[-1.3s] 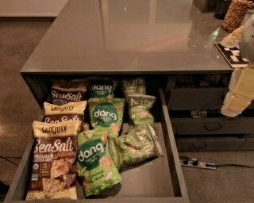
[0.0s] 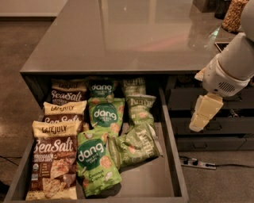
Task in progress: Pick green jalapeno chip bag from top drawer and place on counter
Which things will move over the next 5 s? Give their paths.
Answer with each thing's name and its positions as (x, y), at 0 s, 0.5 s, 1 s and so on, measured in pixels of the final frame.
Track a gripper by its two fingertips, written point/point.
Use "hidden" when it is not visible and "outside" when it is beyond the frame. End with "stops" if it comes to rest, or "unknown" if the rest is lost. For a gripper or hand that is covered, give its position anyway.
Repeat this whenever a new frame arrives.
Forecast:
green Kettle jalapeno chip bag: (135, 146) (135, 146) (135, 146) (135, 146) (135, 146) (135, 146) (135, 146) (135, 146) (136, 148) (137, 151) (138, 152)
robot gripper: (194, 129)/(196, 77) (182, 132)/(187, 82) (180, 134)/(184, 83) (166, 141)/(167, 89) (152, 148)/(150, 94) (145, 154)/(145, 103) (138, 159)/(140, 112) (135, 164)/(138, 121) (137, 167)/(140, 126) (138, 169)/(140, 131) (138, 166)/(140, 139)

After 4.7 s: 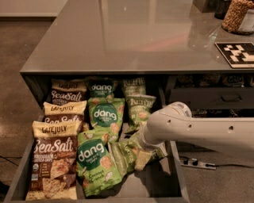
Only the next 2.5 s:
green Kettle jalapeno chip bag: (137, 152) (138, 152) (140, 148) (142, 141) (146, 129) (148, 121)
robot gripper: (138, 169)/(140, 132) (138, 165)/(140, 142) (138, 158)/(140, 142) (139, 149)/(141, 137) (143, 138)/(144, 126) (146, 130)/(147, 117)

